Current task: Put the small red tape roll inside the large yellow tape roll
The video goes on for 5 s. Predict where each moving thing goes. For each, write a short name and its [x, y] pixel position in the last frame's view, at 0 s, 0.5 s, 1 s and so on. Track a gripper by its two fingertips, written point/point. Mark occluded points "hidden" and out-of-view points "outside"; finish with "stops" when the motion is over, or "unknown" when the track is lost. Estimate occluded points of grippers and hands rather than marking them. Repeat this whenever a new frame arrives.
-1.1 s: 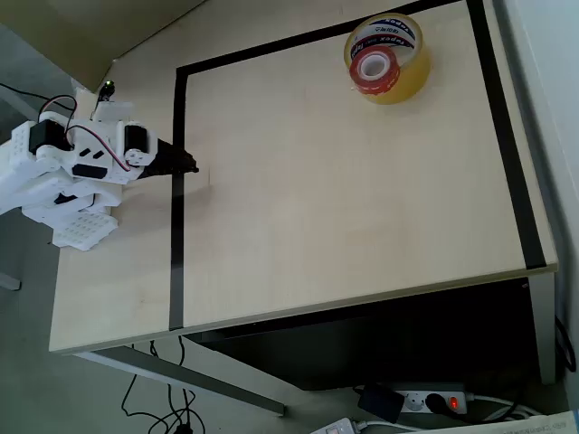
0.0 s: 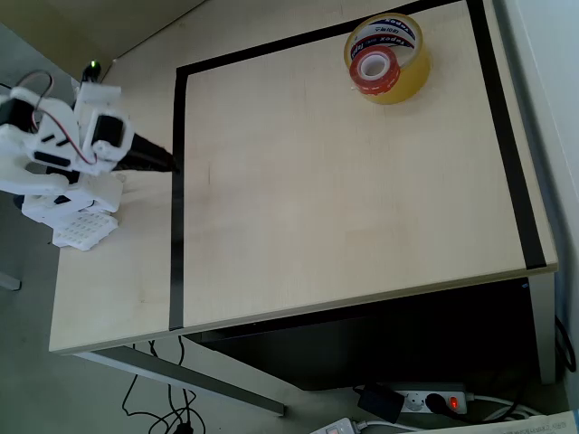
gripper: [179, 167]/[179, 167] [216, 157]/[216, 157] [291, 168]/[292, 168] [337, 157]/[337, 157] [298, 204]/[298, 204] [297, 204]/[297, 204] [306, 200]/[306, 200] [346, 149]/[346, 149] [374, 142]/[374, 142] [385, 129]/[385, 129] [390, 121]/[390, 121]

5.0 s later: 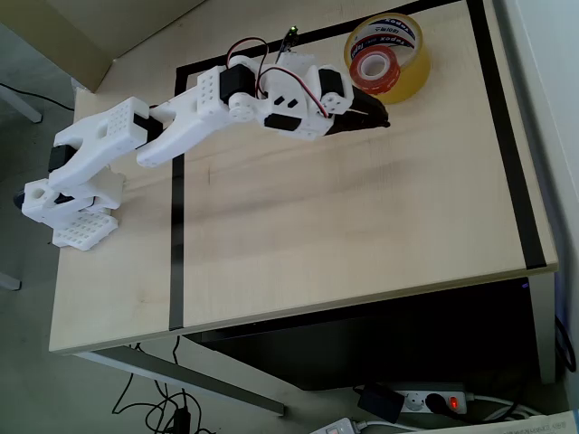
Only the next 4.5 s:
small red tape roll: [375, 70] [376, 68] [380, 64] [386, 55] [388, 46] stops
gripper: [390, 121]/[390, 121] [400, 100]/[400, 100] [404, 87]/[404, 87] [398, 50]/[398, 50] [402, 68]/[402, 68] [372, 135]/[372, 135] [263, 71]/[263, 71] [158, 81]/[159, 79] [183, 181]/[183, 181] [189, 179]/[189, 179]

